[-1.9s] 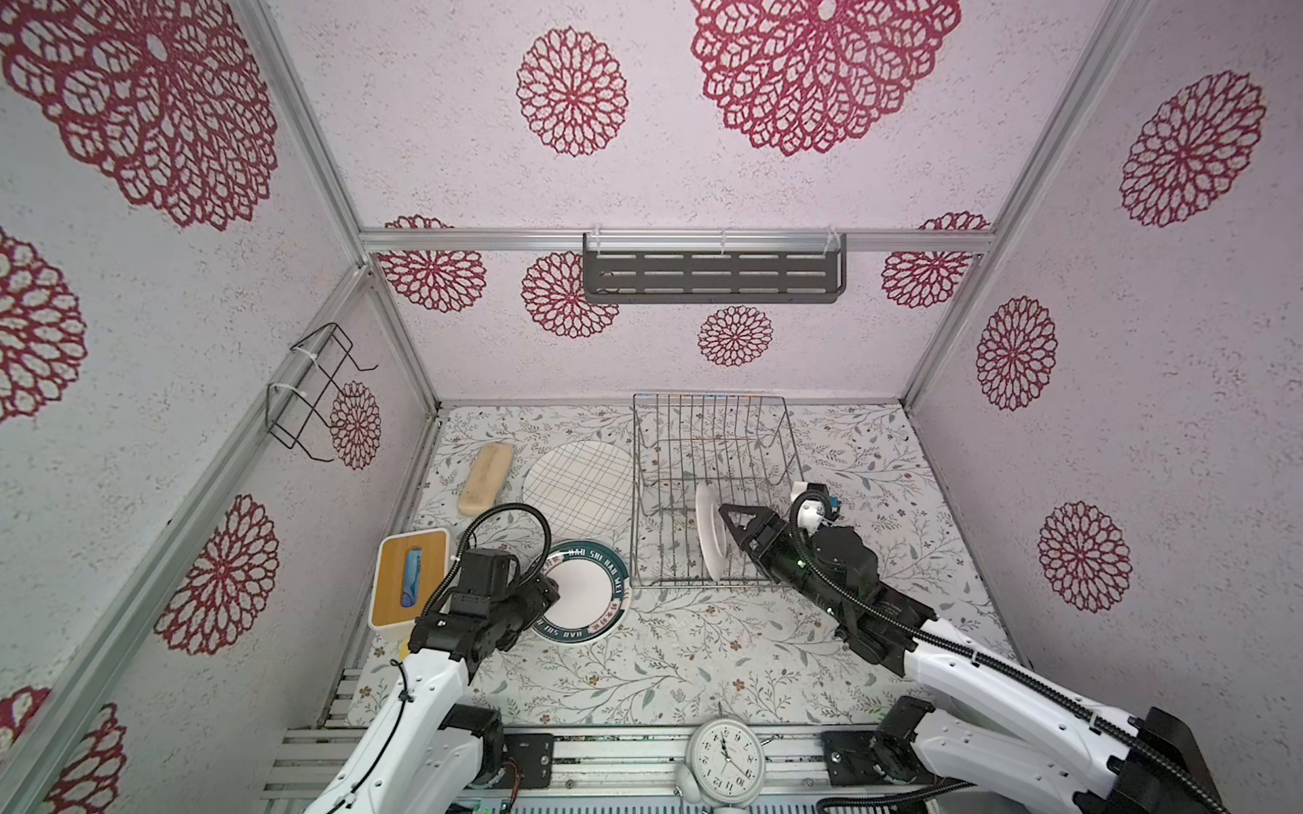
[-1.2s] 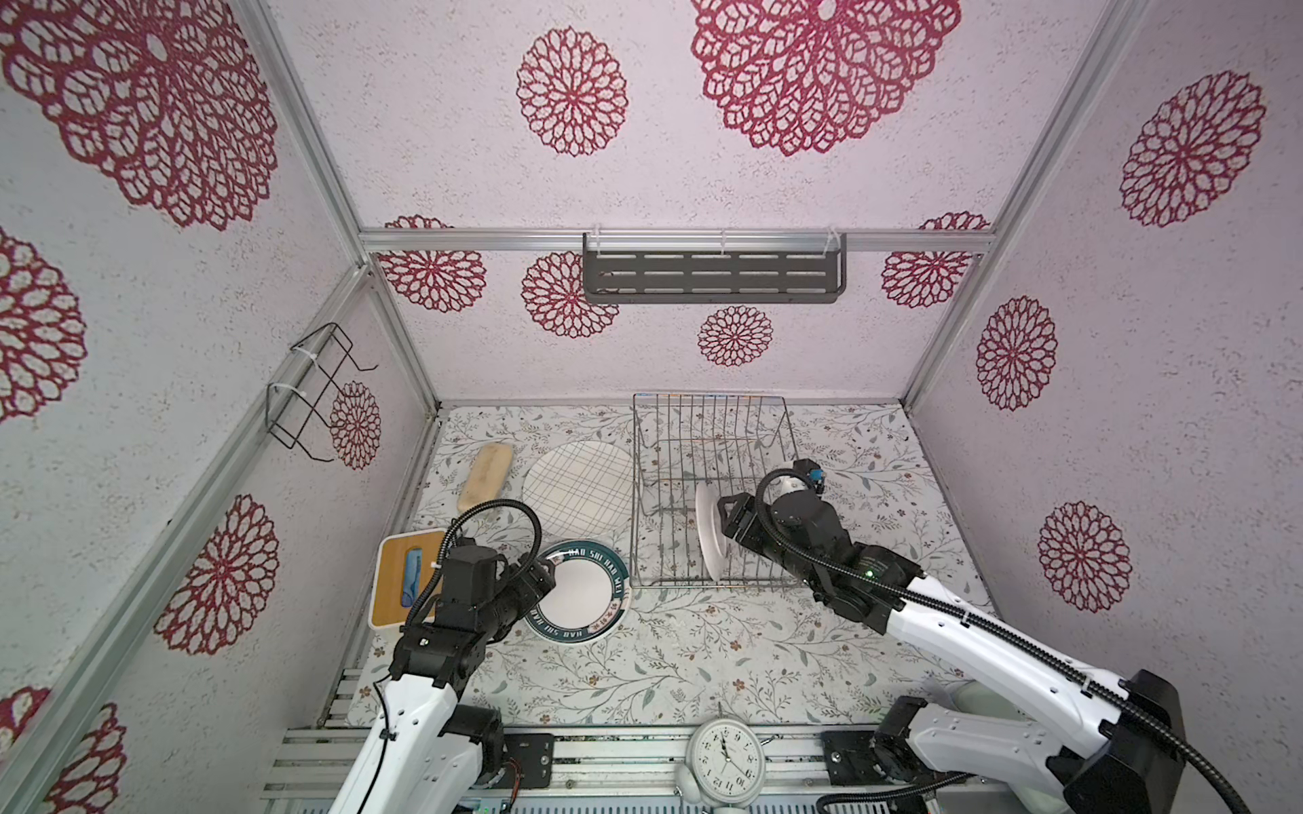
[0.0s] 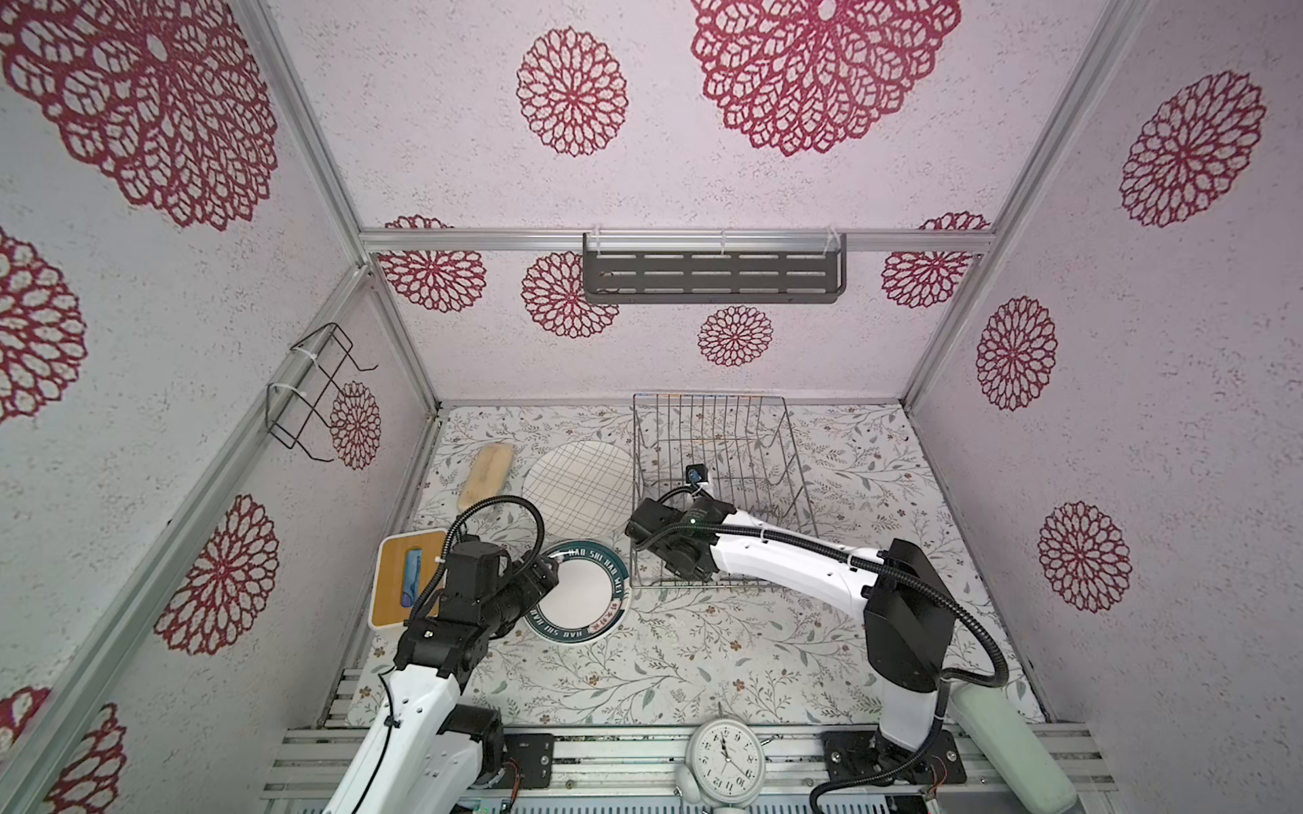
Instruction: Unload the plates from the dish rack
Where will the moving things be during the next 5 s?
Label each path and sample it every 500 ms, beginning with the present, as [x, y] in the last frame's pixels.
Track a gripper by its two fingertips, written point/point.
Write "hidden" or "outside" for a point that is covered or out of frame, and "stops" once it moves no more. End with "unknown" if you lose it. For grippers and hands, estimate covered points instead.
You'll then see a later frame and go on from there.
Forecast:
white plate with green and red rim: hidden hidden hidden hidden hidden hidden hidden [729, 495] [694, 503] [673, 497] [664, 480]
robot's left gripper: [524, 594]/[556, 563] [526, 594]/[557, 562] [526, 593]/[557, 562] [526, 593]/[557, 562] [526, 592]/[557, 561] [526, 590]/[557, 559] [525, 586]/[556, 555] [529, 574]/[559, 543] [554, 545]/[581, 516] [570, 530]/[592, 502] [598, 518]/[618, 494]
robot's right gripper: [702, 527]/[734, 525] [707, 529]/[729, 527] [711, 529]/[725, 528] [715, 530]/[724, 529] [718, 526]/[725, 526] [719, 515]/[725, 515] [718, 498]/[725, 497] [746, 507]/[753, 507] [715, 513]/[720, 514] [692, 508]/[696, 510] [685, 493]/[687, 496]

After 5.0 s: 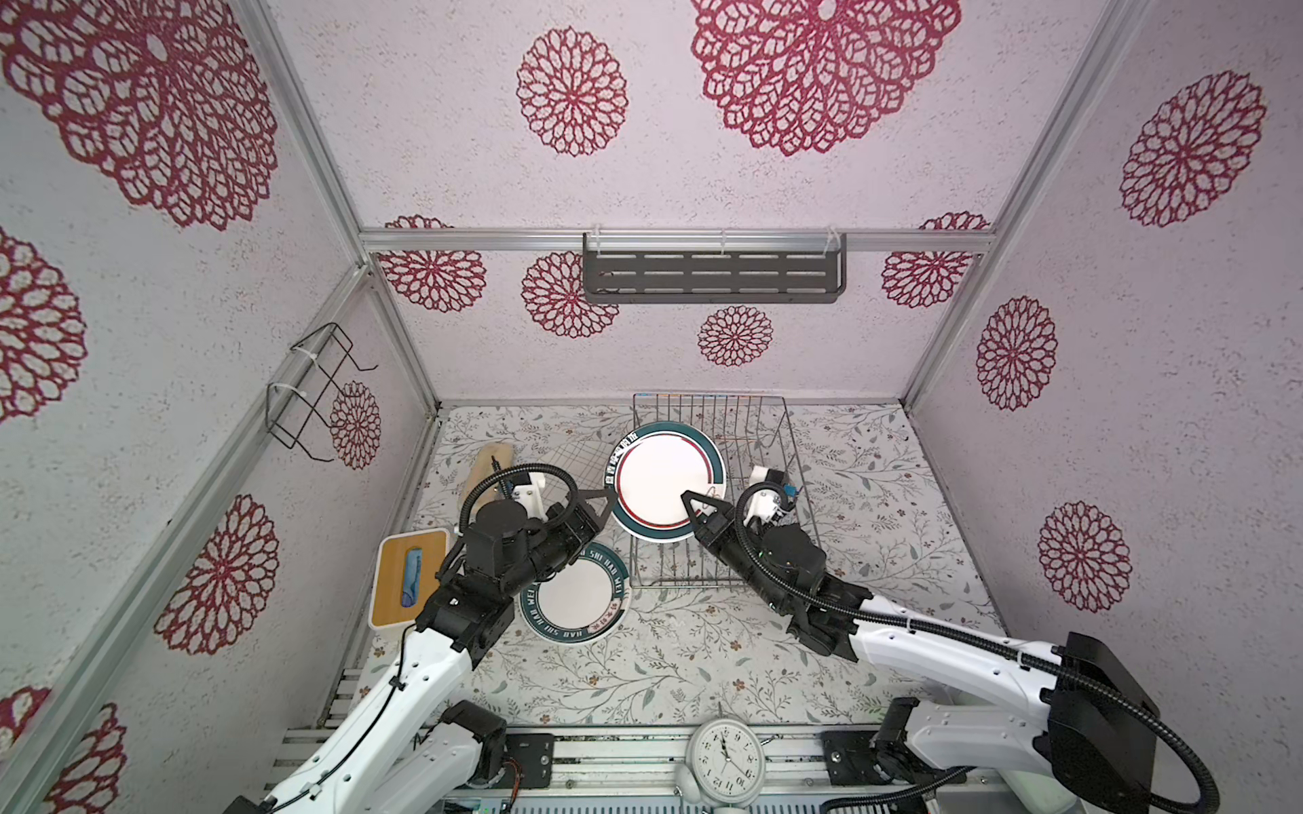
white plate with green and red rim: [664, 480] [664, 476] [664, 476] [636, 482] [596, 497] [572, 538] [568, 558] [571, 570] [574, 581] stops
robot's left gripper: [596, 518]/[615, 494] [618, 507]/[627, 496] [623, 497]/[624, 495] [607, 504]/[608, 502] [550, 517]/[552, 515] [530, 559]/[532, 556] [532, 587]/[534, 584] [539, 595]/[541, 593] [541, 602]/[543, 599] [539, 602]/[544, 596] [531, 612]/[546, 592]
robot's right gripper: [685, 494]/[687, 496] [685, 490]/[686, 493] [681, 492]/[684, 497] [676, 489]/[685, 506] [689, 511]/[706, 529] [687, 520]/[715, 533] [656, 536]/[691, 545] [641, 543]/[678, 548] stops

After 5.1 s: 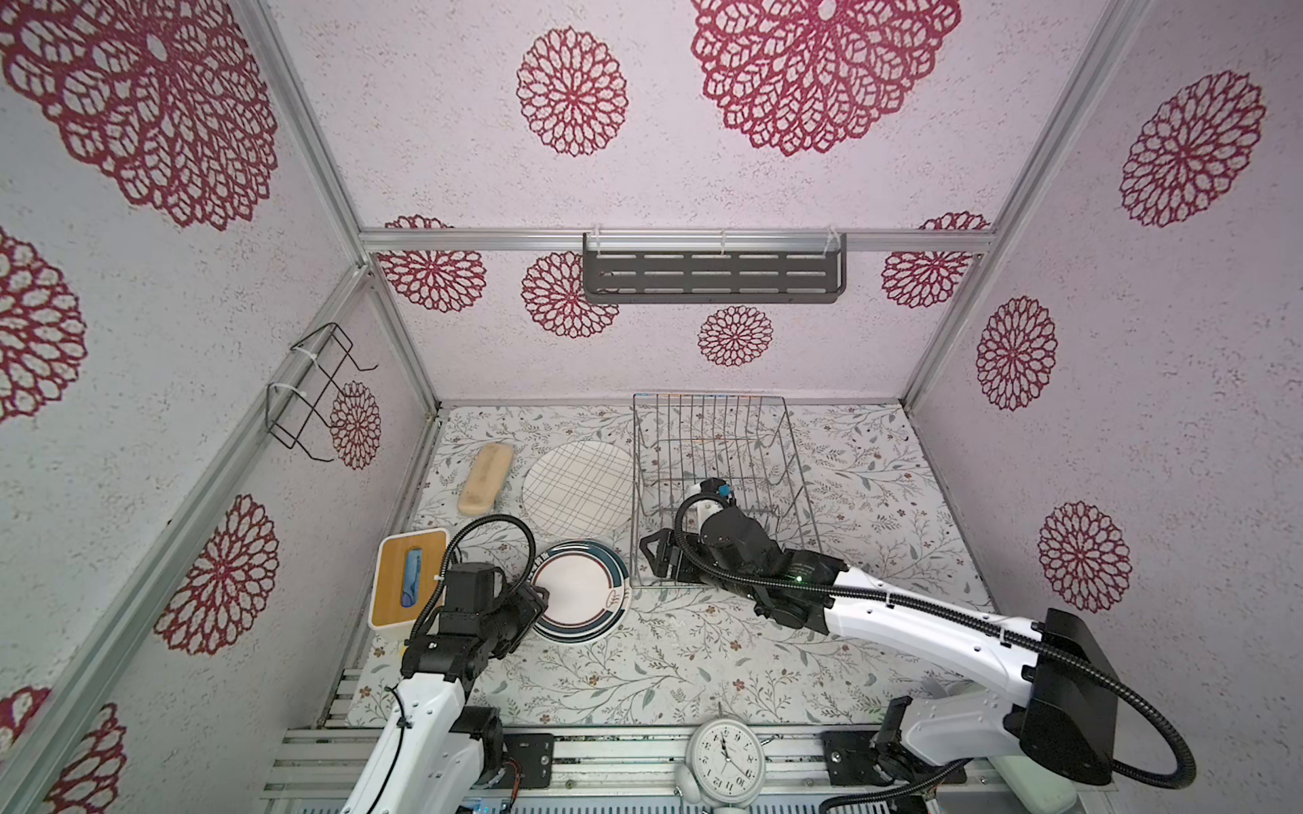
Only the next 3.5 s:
robot's left gripper: [529, 616]/[547, 592] [520, 619]/[551, 579] [483, 572]/[524, 538] [450, 542]/[501, 517] [423, 533]/[480, 509] [439, 528]/[492, 510] [442, 518]/[494, 501] [431, 510]/[482, 490]
robot's right gripper: [642, 543]/[680, 548] [642, 542]/[682, 547] [714, 519]/[762, 524] [870, 496]/[928, 521] [877, 527]/[932, 548] [866, 522]/[920, 538] [854, 512]/[908, 523] [845, 515]/[898, 525]

